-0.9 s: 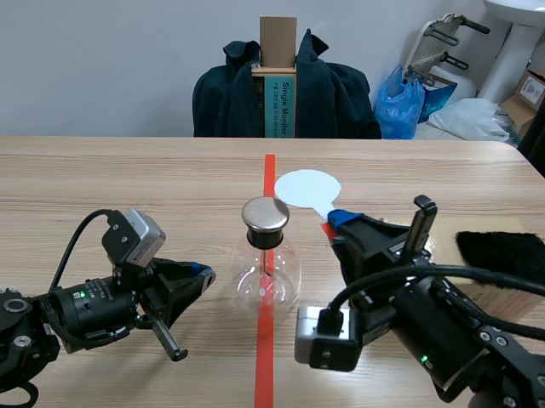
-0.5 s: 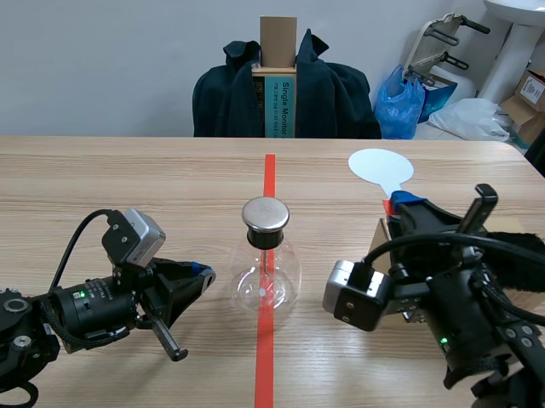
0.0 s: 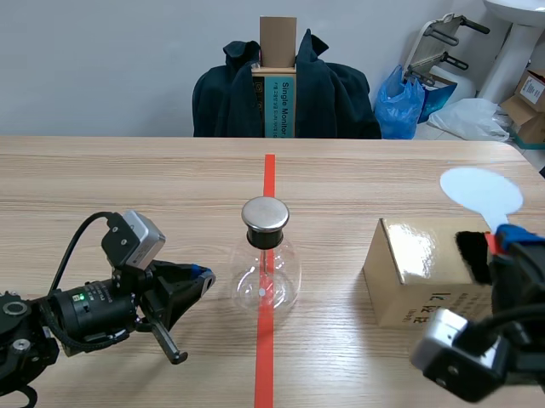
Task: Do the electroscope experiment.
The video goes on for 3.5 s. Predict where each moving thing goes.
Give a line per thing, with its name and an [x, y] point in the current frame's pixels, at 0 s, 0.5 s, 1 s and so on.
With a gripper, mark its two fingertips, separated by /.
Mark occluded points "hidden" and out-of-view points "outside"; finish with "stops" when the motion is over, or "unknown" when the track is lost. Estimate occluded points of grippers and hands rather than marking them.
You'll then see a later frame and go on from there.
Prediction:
white paddle with red-taped handle: [485, 201] [466, 221] [439, 258] [439, 261] [439, 264] stops
robot's left gripper: [210, 276]/[210, 276] [148, 281]/[148, 281] [85, 250]/[119, 338] [85, 249]/[121, 336] [86, 252]/[121, 339] stops
robot's right gripper: [504, 230]/[505, 228] [484, 250]/[485, 249] [456, 283]/[457, 282] [453, 307]/[473, 276] [494, 392]/[543, 343] outside [481, 115]/outside [432, 133]/[504, 96]

